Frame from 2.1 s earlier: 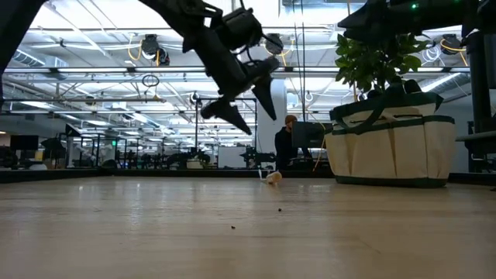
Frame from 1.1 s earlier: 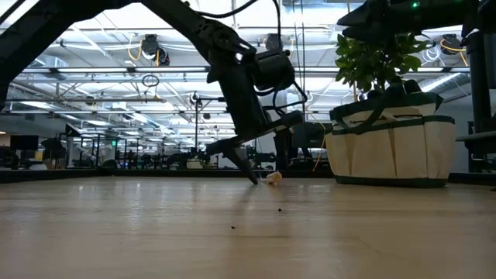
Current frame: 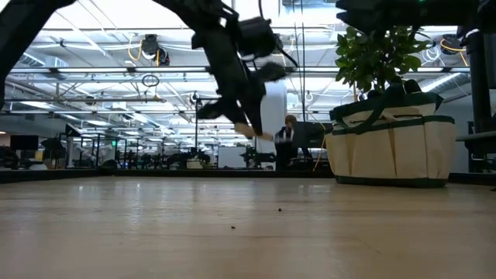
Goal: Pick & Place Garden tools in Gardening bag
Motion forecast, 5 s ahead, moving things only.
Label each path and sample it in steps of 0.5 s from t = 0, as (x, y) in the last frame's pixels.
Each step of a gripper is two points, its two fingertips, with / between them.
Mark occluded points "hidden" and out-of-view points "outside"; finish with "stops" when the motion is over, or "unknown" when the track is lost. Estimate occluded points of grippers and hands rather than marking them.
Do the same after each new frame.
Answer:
wooden-handled hand rake: (262, 135) (267, 65) (272, 50) (273, 50) (277, 50) (282, 50) (287, 50) (288, 51) (309, 54) (321, 78) (327, 99)
robot's left gripper: (251, 139)/(257, 136) (261, 65)/(265, 59) (264, 51)/(268, 44) (264, 50)/(268, 43) (270, 47)/(274, 40) (276, 46)/(280, 39) (277, 48)/(281, 41) (271, 66)/(285, 38) (264, 71)/(275, 46) (261, 75)/(272, 52) (258, 78)/(269, 56)
robot's right gripper: (338, 9)/(338, 19) outside (302, 13)/(300, 12) (288, 60)/(285, 49) (277, 68)/(276, 55) (276, 63)/(275, 55) (278, 63)/(278, 60) (279, 65)/(280, 62) (293, 59)/(295, 57) (311, 83)/(314, 84) (316, 104)/(319, 106)

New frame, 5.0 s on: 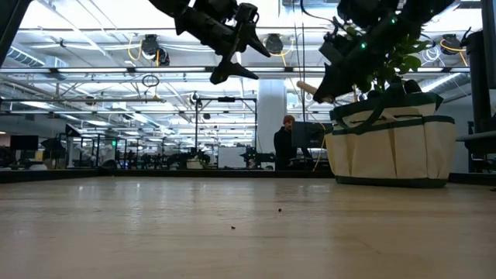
wooden-handled hand rake: (327, 99) (332, 108) (343, 104) (348, 113) (347, 113) (348, 113) (340, 98) (343, 100) (349, 105) (354, 111) (358, 116)
beige and green gardening bag: (391, 139) (391, 139) (399, 139) (403, 139) (404, 139) (404, 139) (404, 139) (407, 139) (411, 139) stops
robot's right gripper: (316, 104)/(319, 106) (321, 116)/(324, 118) (334, 111)/(337, 113) (335, 120)/(339, 121) (332, 116)/(336, 119) (331, 112)/(335, 115) (325, 102)/(328, 105) (329, 107)/(332, 109) (335, 104)/(339, 106) (339, 116)/(343, 117) (346, 123)/(351, 124)

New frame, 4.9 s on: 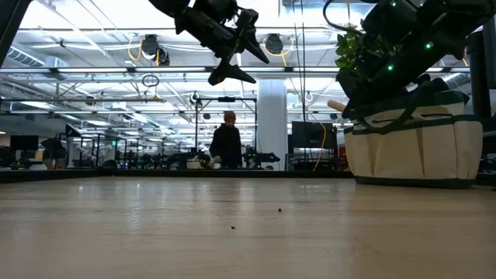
robot's left gripper: (256, 82)/(268, 62) (256, 82)/(268, 62) (256, 82)/(268, 62) (256, 82)/(267, 63) (249, 89)/(261, 71) (247, 91)/(261, 74) (248, 91)/(263, 75) (250, 89)/(263, 74) (238, 59)/(243, 49) (191, 44)/(192, 33) (177, 32)/(177, 21)
robot's right gripper: (346, 123)/(351, 123) (341, 120)/(350, 122) (342, 98)/(354, 102) (352, 42)/(353, 57) outside/(398, 23) outside outside outside outside outside outside

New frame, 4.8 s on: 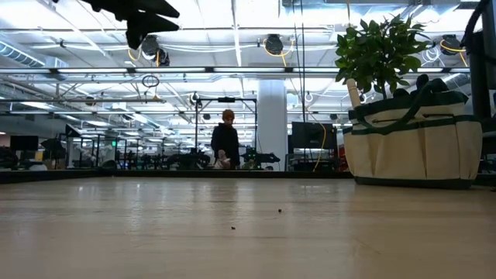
dark pruning shears: hidden hidden hidden (488, 153) (400, 51) (343, 16) hidden hidden hidden (367, 18) (391, 49)
robot's left gripper: (180, 28)/(180, 17) (176, 34)/(176, 23) (174, 38)/(174, 26) (174, 33)/(173, 20) (171, 17)/(168, 1) outside outside outside outside outside outside
robot's right gripper: outside outside outside outside (468, 79)/(467, 84) (323, 14)/(324, 17) outside outside outside (362, 10)/(360, 7) (381, 42)/(378, 41)

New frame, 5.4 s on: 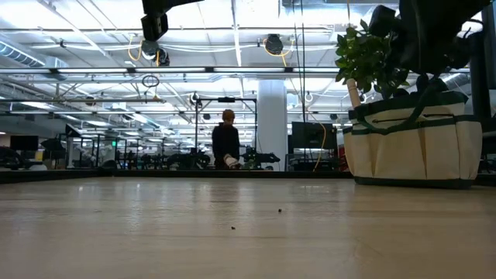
dark pruning shears: (415, 74) (413, 84) (415, 98) (417, 112) hidden hidden hidden hidden hidden hidden hidden
robot's left gripper: outside outside outside outside outside outside (208, 5)/outside (216, 7)/outside (212, 32)/(214, 19) (209, 36)/(209, 23) (207, 35)/(205, 21)
robot's right gripper: (392, 64)/(389, 63) (387, 74)/(384, 73) (388, 94)/(383, 93) (382, 96)/(376, 93) (377, 67)/(372, 63) (376, 28)/(376, 22) (376, 25)/(378, 19) (377, 18)/(382, 15) (370, 16)/(375, 15) (364, 5)/(366, 6) outside

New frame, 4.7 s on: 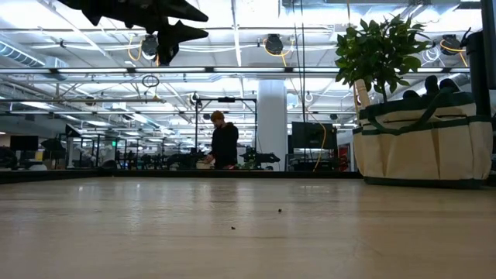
robot's right gripper: outside/(362, 0) outside (328, 7)/(330, 9) (367, 49)/(371, 50) (379, 69)/(392, 72) (377, 105)/(393, 107) (370, 117)/(385, 120) (371, 126)/(384, 127) (376, 127)/(382, 127) (378, 127)/(381, 127) (376, 119)/(380, 120)

